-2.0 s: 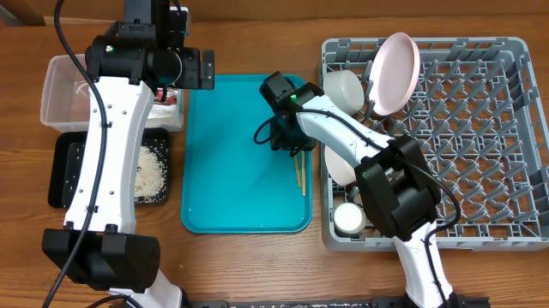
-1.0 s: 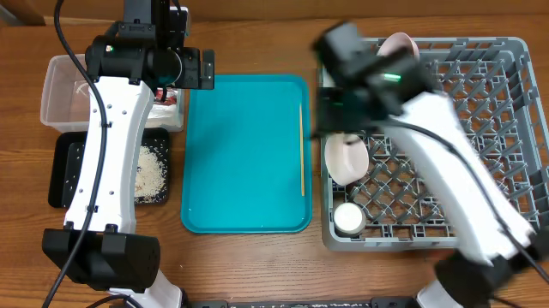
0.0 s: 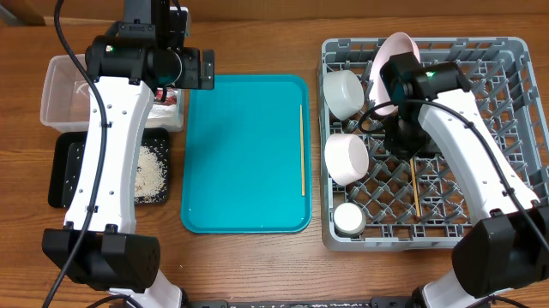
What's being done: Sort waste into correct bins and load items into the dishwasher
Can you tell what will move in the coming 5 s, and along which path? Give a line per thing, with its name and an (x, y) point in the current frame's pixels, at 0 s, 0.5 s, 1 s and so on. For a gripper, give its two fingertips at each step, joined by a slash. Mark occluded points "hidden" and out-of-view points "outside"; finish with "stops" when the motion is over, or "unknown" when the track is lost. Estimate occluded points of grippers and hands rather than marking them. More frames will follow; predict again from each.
wooden chopstick: (302, 151) (302, 151) (302, 151) (298, 150) (287, 153) (317, 159) (347, 165) (377, 171) stops
robot's right gripper: (407, 154)/(420, 154) (283, 131)/(317, 124) (278, 146)/(304, 143) (282, 153)/(300, 152) (288, 151)/(288, 151) (367, 111)/(367, 111) (396, 145)/(396, 145) (392, 155)/(410, 152) (399, 132)/(458, 140) (425, 142)/(487, 151) (450, 126)/(509, 132)

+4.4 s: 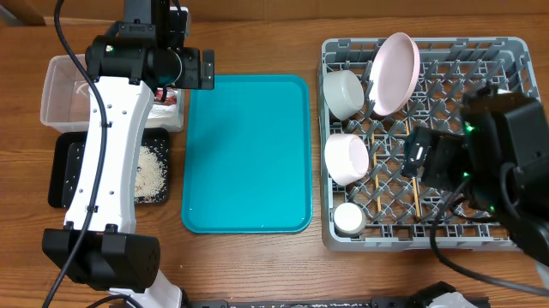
robot's left gripper: (163, 71)/(209, 72) (162, 71)/(209, 72) (162, 71)/(209, 72) (162, 71)/(209, 72) (162, 71)/(209, 72) (162, 71)/(209, 72) (152, 57)/(203, 60) (138, 131)/(192, 136) (155, 175)/(203, 180) (158, 179)/(205, 183) (158, 179)/(205, 183)
robot's right gripper: (418, 148)/(479, 158) (454, 118)/(515, 126) (415, 153)/(465, 153) (401, 169)/(447, 166) (395, 175)/(438, 172) stops

